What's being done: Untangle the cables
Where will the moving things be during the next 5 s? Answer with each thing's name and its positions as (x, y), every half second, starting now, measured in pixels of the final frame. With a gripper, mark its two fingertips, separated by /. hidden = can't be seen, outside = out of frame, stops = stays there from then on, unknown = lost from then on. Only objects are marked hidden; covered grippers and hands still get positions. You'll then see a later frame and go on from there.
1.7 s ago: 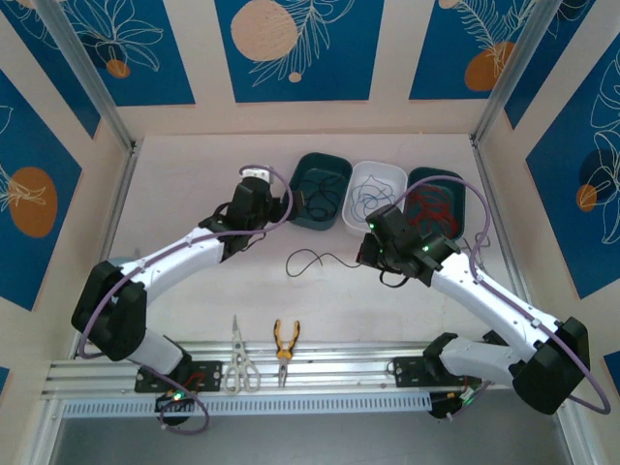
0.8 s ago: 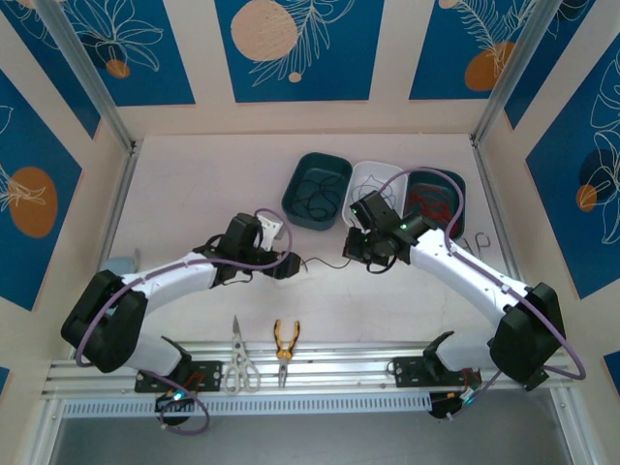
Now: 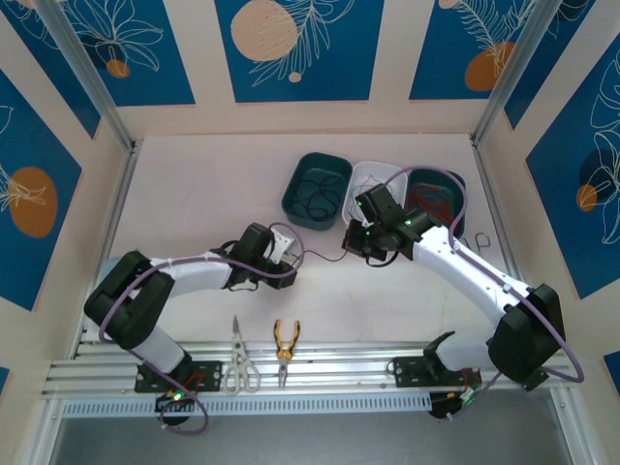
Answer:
black cable: (311, 253) (315, 232) (319, 211) (322, 193) (320, 183) (320, 181) (318, 184) stops
robot's left gripper: (291, 275)/(295, 277) (302, 242)/(303, 242) (317, 212)/(317, 212) (319, 192)/(320, 192) (300, 181)/(300, 181) (299, 175)/(299, 175) (302, 174)/(302, 174) (312, 163)/(312, 163) (310, 183)/(310, 182) (303, 191)/(303, 191) (305, 191)/(309, 190)
robot's right gripper: (349, 246)/(350, 246) (341, 250)/(341, 250) (331, 226)/(332, 227) (330, 185)/(338, 191) (344, 164)/(361, 178) (365, 156)/(390, 171) (381, 167)/(409, 182) (381, 175)/(410, 190) (381, 178)/(409, 193) (380, 183)/(408, 199) (380, 184)/(407, 200)

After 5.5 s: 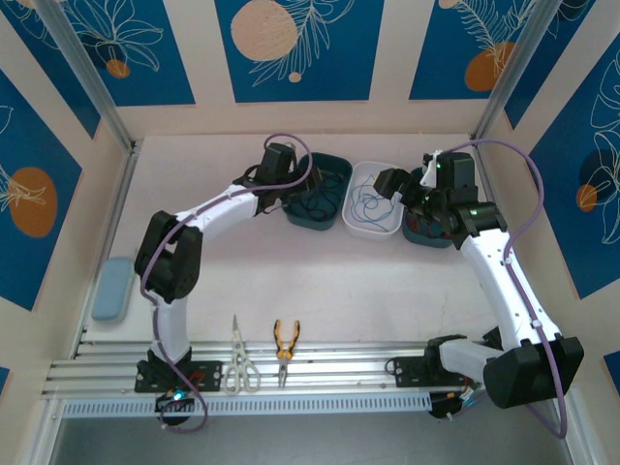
robot's left gripper: (294, 183)/(314, 177) (274, 172)/(305, 165) (212, 189)/(248, 185) (170, 231)/(208, 225) (159, 245)/(196, 238) (160, 234)/(197, 229) (173, 223)/(208, 223) (195, 226)/(227, 232) (186, 220)/(218, 223) stops
robot's right gripper: (380, 183)/(407, 200) (381, 184)/(409, 200) (392, 201)/(424, 216) (399, 225)/(433, 235) (397, 235)/(432, 241) (397, 231)/(433, 232) (401, 228)/(438, 229) (399, 226)/(435, 225) (395, 229)/(429, 227) (389, 226)/(422, 222) (395, 221)/(427, 219)

